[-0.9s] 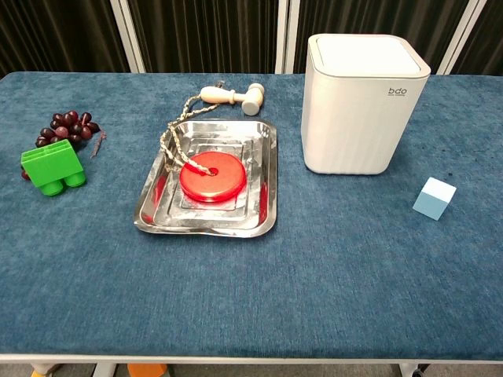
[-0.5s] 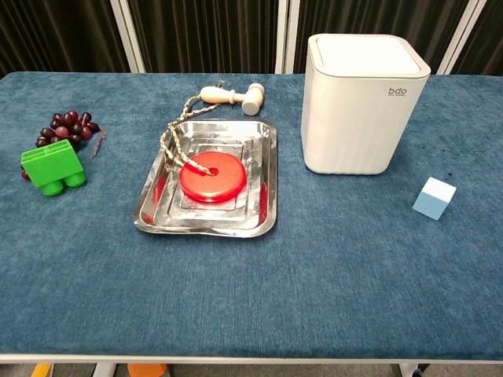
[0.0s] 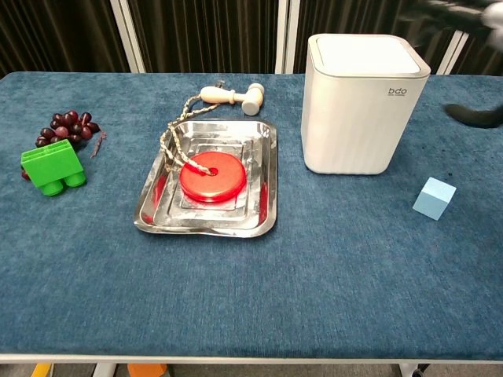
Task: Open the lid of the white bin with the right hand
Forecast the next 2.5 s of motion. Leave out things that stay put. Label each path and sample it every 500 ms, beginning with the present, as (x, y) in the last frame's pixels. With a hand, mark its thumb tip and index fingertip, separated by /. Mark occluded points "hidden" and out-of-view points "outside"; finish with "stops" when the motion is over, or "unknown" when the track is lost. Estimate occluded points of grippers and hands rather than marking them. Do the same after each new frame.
white bin lid: (367, 54) (369, 52) (366, 40) (362, 24) stops
light blue cube: (435, 198) (435, 198) (435, 198) (435, 198) (434, 198) (436, 164)
five-fingered robot hand: (445, 108)/(399, 17) (401, 106)/(362, 14) (374, 105)/(340, 13) outside (462, 216)/(418, 156) (453, 176)/(417, 144)

